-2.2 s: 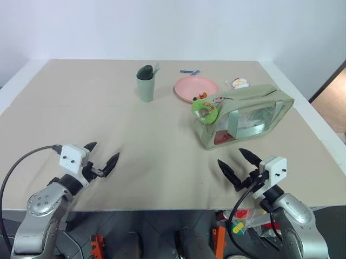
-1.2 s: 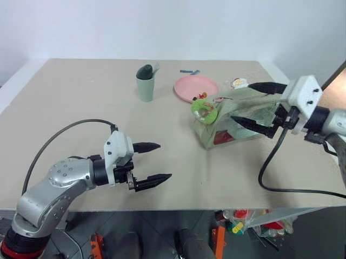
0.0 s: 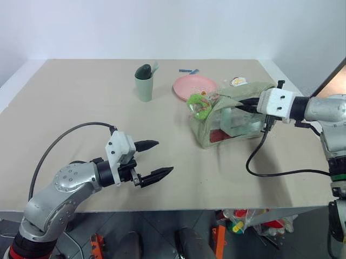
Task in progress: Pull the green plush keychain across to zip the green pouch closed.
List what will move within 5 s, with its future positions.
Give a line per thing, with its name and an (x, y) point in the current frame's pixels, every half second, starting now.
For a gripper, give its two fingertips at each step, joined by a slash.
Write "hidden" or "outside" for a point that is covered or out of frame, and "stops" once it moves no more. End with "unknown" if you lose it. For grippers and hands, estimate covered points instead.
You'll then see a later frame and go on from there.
green pouch with clear window: (238, 114) (183, 111) (177, 118) (176, 119) (175, 119) (175, 118) (176, 119) (174, 120) (167, 124) (164, 127) (164, 127)
green plush keychain: (199, 106) (143, 92) (130, 108) (128, 112) (127, 112) (126, 112) (127, 112) (125, 111) (122, 107) stops
left gripper: (159, 142)/(174, 167) (146, 138)/(161, 160) (146, 135)/(162, 158) (150, 135)/(165, 159) (154, 135)/(168, 161) (155, 135)/(169, 162) (156, 135)/(170, 163) (155, 136)/(169, 162) (125, 125)/(142, 143) (92, 110)/(110, 115) (106, 107)/(114, 109)
right gripper: (235, 106)/(238, 101) (179, 98)/(181, 92) (167, 112)/(173, 89) (182, 111)/(186, 93) (201, 106)/(203, 99) (208, 106)/(211, 100) (209, 109)/(215, 99) (211, 112)/(215, 107) (206, 123)/(210, 118) (203, 131)/(206, 125) (202, 132)/(206, 127)

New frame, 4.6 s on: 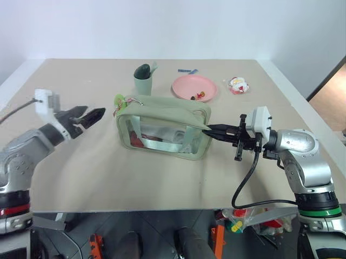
green pouch with clear window: (164, 127) (164, 127) (164, 127) (165, 127) (165, 127) (165, 127) (164, 126) (167, 125) (180, 130) (183, 133) (182, 135)
green plush keychain: (121, 106) (122, 107) (121, 97) (141, 92) (166, 104) (158, 102) (155, 101) (155, 95) (168, 106) (170, 112) (170, 115)
left gripper: (88, 107)/(105, 109) (110, 108)/(117, 109) (119, 96)/(120, 98) (139, 88)/(140, 91) (164, 98)/(166, 101) (132, 95)/(145, 111) (121, 109)/(129, 118) (124, 113)/(127, 115) (136, 116)/(138, 118) (139, 121)/(140, 123) (138, 126)/(140, 128)
right gripper: (202, 131)/(206, 126) (202, 132)/(206, 127) (202, 133)/(206, 128) (202, 132)/(206, 127) (202, 132)/(206, 127) (201, 132)/(205, 127) (201, 131)/(204, 126) (200, 133)/(207, 118) (176, 126)/(183, 97) (174, 116)/(180, 87) (179, 107)/(186, 80)

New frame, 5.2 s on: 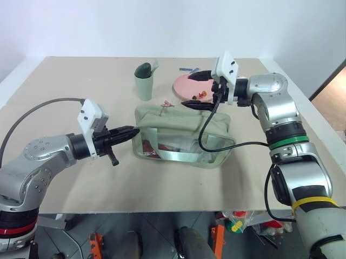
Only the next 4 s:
green pouch with clear window: (182, 136) (183, 138) (183, 139) (182, 135) (184, 125) (176, 119) (165, 107) (165, 110) (165, 111)
green plush keychain: (170, 116) (175, 120) (175, 119) (172, 101) (177, 80) (191, 65) (214, 80) (221, 113) hidden
left gripper: (138, 128)/(139, 130) (139, 125)/(141, 127) (139, 124)/(141, 126) (138, 119)/(139, 121) (139, 108)/(141, 110) (133, 106)/(135, 108) (125, 102)/(126, 104) stops
right gripper: (181, 103)/(188, 78) (182, 120)/(176, 97) (175, 118)/(171, 111) (176, 101)/(180, 95) (180, 81)/(185, 74) (194, 67)/(197, 60) (215, 82)/(218, 77) (215, 116)/(217, 114) (207, 122)/(210, 119)

